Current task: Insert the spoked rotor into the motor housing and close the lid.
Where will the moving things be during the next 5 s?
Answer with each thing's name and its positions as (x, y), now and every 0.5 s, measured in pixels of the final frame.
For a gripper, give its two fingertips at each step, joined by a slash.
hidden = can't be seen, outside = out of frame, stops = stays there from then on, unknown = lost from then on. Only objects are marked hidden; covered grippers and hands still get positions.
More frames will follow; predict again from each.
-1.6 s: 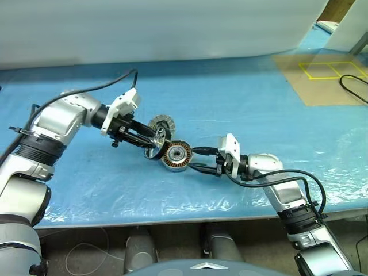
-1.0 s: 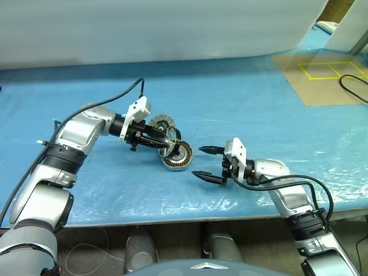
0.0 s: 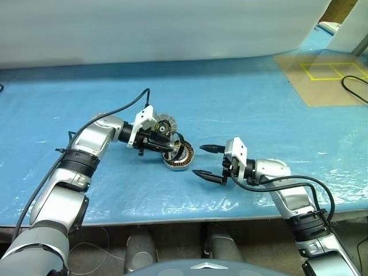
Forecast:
spoked rotor: (174, 147) (174, 148) (174, 150) (179, 154) (178, 154) stops
left gripper: (172, 142)/(173, 150) (172, 142)/(173, 151) (171, 143)/(173, 153) (172, 146)/(171, 160) (176, 140)/(176, 148) (180, 142)/(180, 145) (182, 149)/(181, 152) (182, 151)/(181, 152) (175, 152)/(175, 153) (173, 150)/(173, 152) (177, 147)/(176, 150)

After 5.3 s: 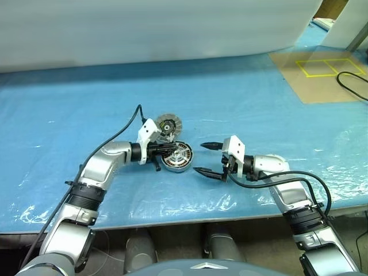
round silver lid: (167, 128) (168, 128) (166, 132) (165, 132) (165, 132) (165, 132) (166, 132) (166, 132) (169, 134) (177, 145) (182, 159)
left gripper: (178, 146)/(178, 148) (179, 148)/(178, 150) (177, 150)/(177, 153) (167, 148)/(172, 160) (147, 146)/(158, 163) (136, 140)/(145, 148) (147, 129)/(152, 134) (158, 120)/(160, 121) (168, 120)/(169, 123) (182, 134)/(183, 136) (190, 147)/(190, 149)
right gripper: (200, 145)/(193, 168) (200, 144)/(193, 168) (197, 141)/(190, 165) (194, 138)/(187, 162) (191, 138)/(185, 160) (192, 139)/(185, 161) (194, 141)/(188, 165) (196, 144)/(191, 168) (201, 148)/(195, 172) (204, 148)/(197, 172) (205, 146)/(198, 170)

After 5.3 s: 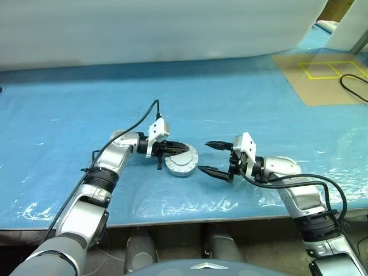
left gripper: (189, 148)/(189, 150) (174, 145)/(174, 147) (160, 155)/(160, 156) (157, 156)/(157, 158) (156, 156)/(156, 158) (156, 156)/(156, 158) (168, 154)/(168, 156) (177, 154)/(177, 156) stops
right gripper: (205, 143)/(197, 167) (192, 138)/(185, 162) (182, 141)/(176, 165) (177, 144)/(174, 165) (176, 146)/(174, 167) (175, 148)/(174, 168) (177, 148)/(175, 168) (177, 148)/(175, 168) (178, 147)/(175, 170) (179, 147)/(176, 171) (190, 146)/(184, 159)

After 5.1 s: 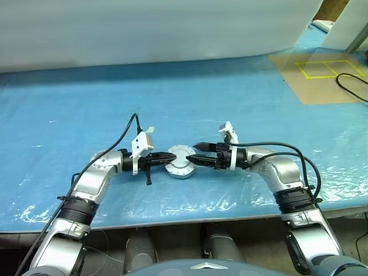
round motor housing: (181, 163) (182, 163) (183, 163) (181, 162) (180, 162) (179, 145) (176, 139) (172, 136) (169, 135) (173, 135) (146, 120)
round silver lid: (181, 160) (182, 160) (183, 160) (181, 160) (180, 159) (179, 143) (176, 136) (172, 133) (169, 132) (173, 133) (146, 118)
left gripper: (177, 155)/(177, 157) (177, 155)/(177, 157) (178, 156)/(178, 158) (178, 156)/(178, 158) (177, 151)/(177, 153) (154, 135)/(154, 137) (159, 134)/(157, 142) (169, 131)/(165, 140) (171, 131)/(167, 139) (172, 132)/(168, 140) (144, 117)/(144, 125)
right gripper: (193, 146)/(186, 157) (193, 163)/(189, 163) (191, 161)/(185, 156) (193, 159)/(190, 154) (193, 159)/(189, 154) (192, 145)/(190, 138) (190, 141)/(187, 133) (186, 138)/(184, 130) (184, 137)/(182, 129) (184, 136)/(181, 122) (182, 125)/(182, 116)

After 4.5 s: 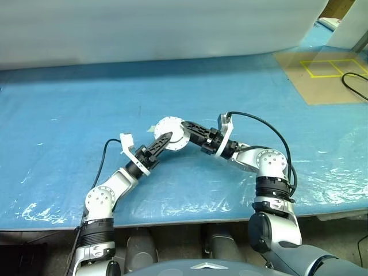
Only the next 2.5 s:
round motor housing: (173, 135) (146, 120) (118, 122) (103, 125) (94, 129) (97, 126)
round silver lid: (173, 133) (146, 118) (118, 121) (102, 123) (93, 125) (97, 123)
left gripper: (172, 132)/(168, 140) (144, 117)/(144, 125) (118, 118)/(118, 126) (100, 113)/(103, 126) (71, 124)/(82, 136) (89, 108)/(110, 106)
right gripper: (184, 136)/(181, 122) (182, 125)/(182, 116) (181, 125)/(181, 116) (179, 125)/(179, 117) (178, 129)/(176, 122) (184, 122)/(173, 129)

